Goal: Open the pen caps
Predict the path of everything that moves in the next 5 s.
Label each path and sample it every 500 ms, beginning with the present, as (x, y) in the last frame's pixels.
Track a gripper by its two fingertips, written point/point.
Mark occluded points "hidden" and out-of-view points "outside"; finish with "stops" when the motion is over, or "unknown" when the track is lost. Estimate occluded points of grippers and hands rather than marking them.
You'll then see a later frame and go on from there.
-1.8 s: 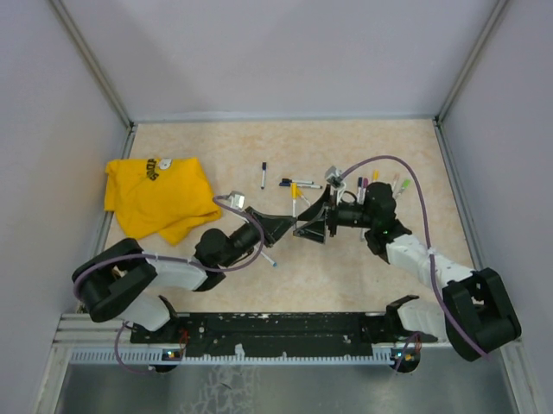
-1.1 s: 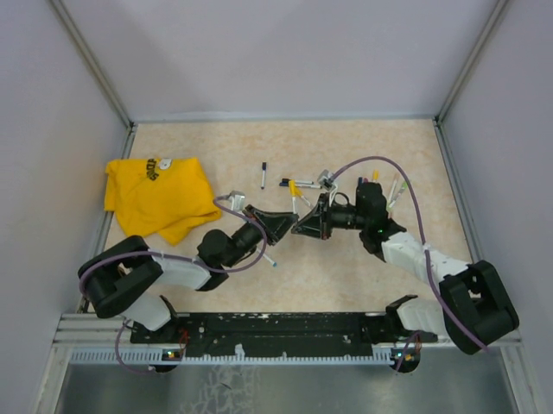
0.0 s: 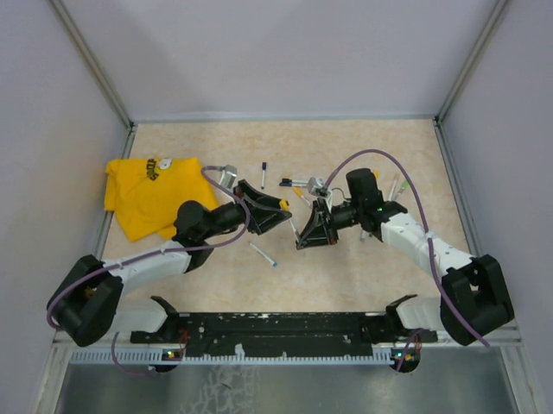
white pen body with yellow end: (293, 225) (293, 226) (292, 229) (292, 233) (292, 235) (291, 234) (287, 234) (289, 239) (288, 242) (285, 243) (282, 244)
yellow pen cap: (285, 206) (285, 207) (283, 211) (281, 216) (280, 218) (279, 218) (245, 192) (224, 186) (225, 195) (227, 203) (230, 211)
robot's left gripper: (287, 202)/(290, 212) (292, 207)/(293, 210) (289, 212)/(289, 212) (288, 219)/(288, 219) (289, 219)/(289, 219) (288, 217)/(288, 217) (256, 192)/(256, 192) (231, 182)/(232, 182) (231, 193)/(231, 193) (235, 207)/(235, 207) (237, 213)/(237, 213)
robot's right gripper: (295, 244)/(295, 243) (295, 245)/(295, 244) (294, 246)/(292, 235) (292, 244)/(291, 231) (290, 241)/(289, 228) (285, 244)/(285, 240) (282, 243)/(282, 241) (284, 249)/(283, 247) (285, 252)/(284, 250) stops

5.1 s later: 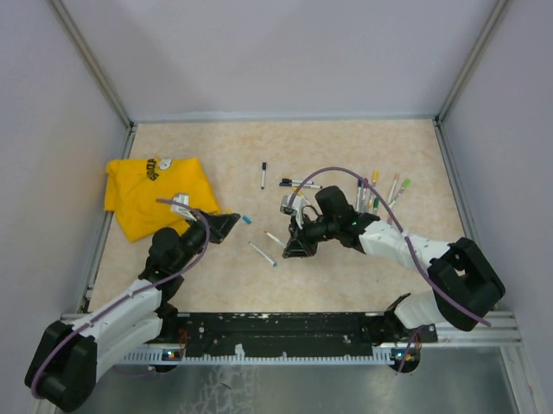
yellow pen cap: (231, 213) (232, 216) (234, 219) (237, 223) (238, 223) (241, 223) hidden hidden hidden hidden hidden
robot's left gripper: (237, 214)/(237, 214) (238, 217)/(238, 217) (240, 220)/(241, 220) (244, 225)/(244, 225) (244, 226)/(244, 226) (246, 225)/(246, 225) (255, 221)/(255, 221) (255, 216)/(255, 216) (260, 213)/(260, 213) (257, 214)/(259, 213) (253, 214)/(258, 212)
robot's right gripper: (283, 254)/(283, 252) (281, 252)/(282, 251) (281, 255)/(282, 253) (281, 248)/(283, 247) (281, 247)/(284, 244) (282, 248)/(287, 243) (283, 237)/(290, 230) (293, 231)/(299, 222) (297, 230)/(302, 222) stops

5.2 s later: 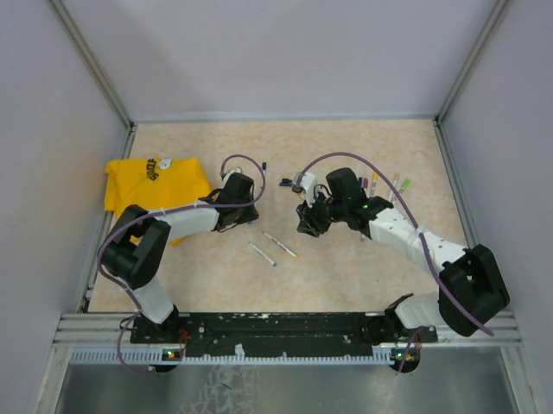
white pen body with dark blue end: (263, 177) (263, 177) (263, 177) (263, 177) (263, 177) (263, 177) (260, 177) (255, 177) (251, 177) (262, 200) (285, 213)
dark blue pen cap: (264, 166) (264, 166) (264, 166) hidden hidden hidden hidden hidden hidden (265, 190) (288, 197)
robot's left gripper: (250, 215)/(256, 214) (246, 196)/(263, 196) (247, 181)/(271, 185) (253, 174)/(276, 179) (257, 174)/(277, 179) (260, 172)/(274, 176) (260, 176)/(266, 177) (261, 177)/(261, 177) (254, 172)/(254, 172) (261, 200)/(261, 200) (284, 211)/(284, 211)

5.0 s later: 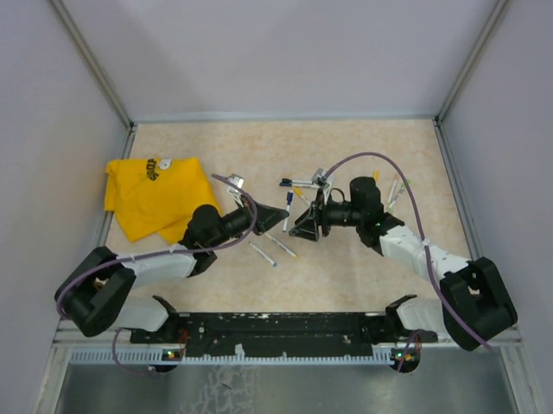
white pen body with dark blue end: (287, 214) (291, 212) (292, 215) (291, 218) (293, 221) stops
dark blue pen cap: (289, 198) (292, 197) (292, 199) (290, 203) (289, 206) (289, 210) (289, 210) (290, 210) (291, 209) (292, 208) (265, 162)
robot's left gripper: (286, 211)/(286, 211) (292, 211)/(292, 211) (294, 213)/(294, 213) (277, 211)/(283, 215) (254, 203)/(263, 214) (259, 205)/(269, 213) (271, 208)/(282, 215) (288, 207)/(294, 211) (294, 210)/(294, 210) (296, 207)/(296, 208) (262, 147)/(262, 147)
robot's right gripper: (289, 231)/(295, 222) (287, 224)/(291, 218) (289, 222)/(289, 222) (289, 226)/(289, 225) (291, 230)/(291, 230) (292, 232)/(292, 231) (292, 233)/(293, 232) (292, 233)/(293, 233) (291, 236)/(293, 231) (290, 230)/(290, 229) (288, 226)/(288, 225)

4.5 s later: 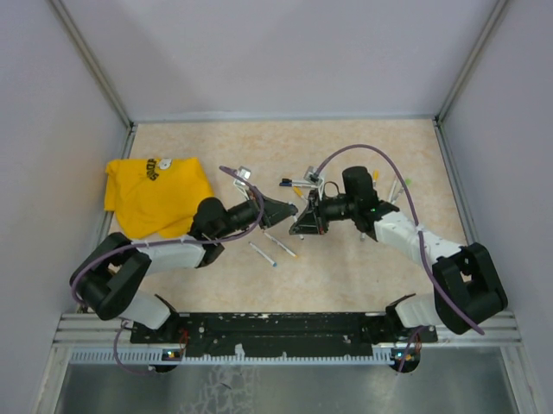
white pen body with dark blue end: (297, 223) (297, 222) (296, 229) (296, 232) (295, 234) (294, 239) stops
dark blue pen cap: (292, 208) (263, 159) (248, 186) (242, 208) (241, 212) (242, 213) (246, 218) (262, 220) (276, 221) (276, 217) (273, 213)
robot's left gripper: (296, 207)/(296, 207) (261, 146)/(262, 146) (250, 186)/(250, 186) (244, 209)/(244, 209) (244, 211)/(244, 211) (244, 212)/(244, 212) (247, 216)/(247, 216) (262, 222)/(262, 222) (279, 222)/(279, 222) (277, 216)/(278, 216) (271, 212)/(272, 212)
robot's right gripper: (290, 229)/(290, 229) (288, 226)/(288, 225) (290, 234)/(291, 233) (294, 236)/(295, 235) (291, 239)/(292, 239) (292, 241)/(294, 239) (291, 241)/(295, 237) (290, 233)/(296, 226) (298, 223)/(304, 215) stops

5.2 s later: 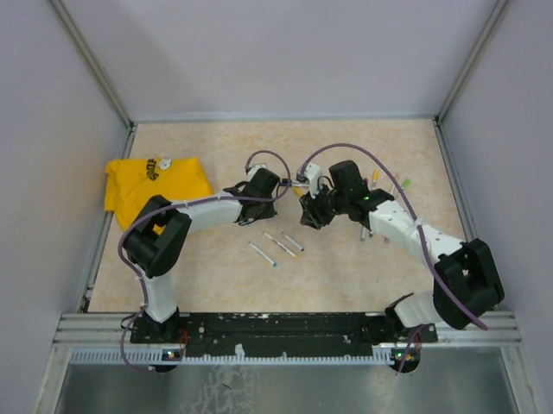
robot's left gripper: (267, 212)/(270, 212) (263, 212)/(269, 211) (257, 203)/(270, 202) (250, 205)/(273, 207) (253, 204)/(276, 207) (252, 204)/(273, 207) (257, 195)/(276, 198) (276, 143)/(294, 144) (275, 140)/(295, 139) (255, 187)/(277, 198) (240, 221)/(262, 228)
robot's right gripper: (302, 221)/(307, 214) (303, 220)/(309, 213) (303, 220)/(309, 213) (304, 219)/(310, 212) (305, 219)/(311, 211) (306, 218)/(311, 211) (308, 218)/(314, 211) (316, 215)/(322, 208) (318, 217)/(324, 210) (319, 219)/(325, 212) (323, 222)/(330, 215)

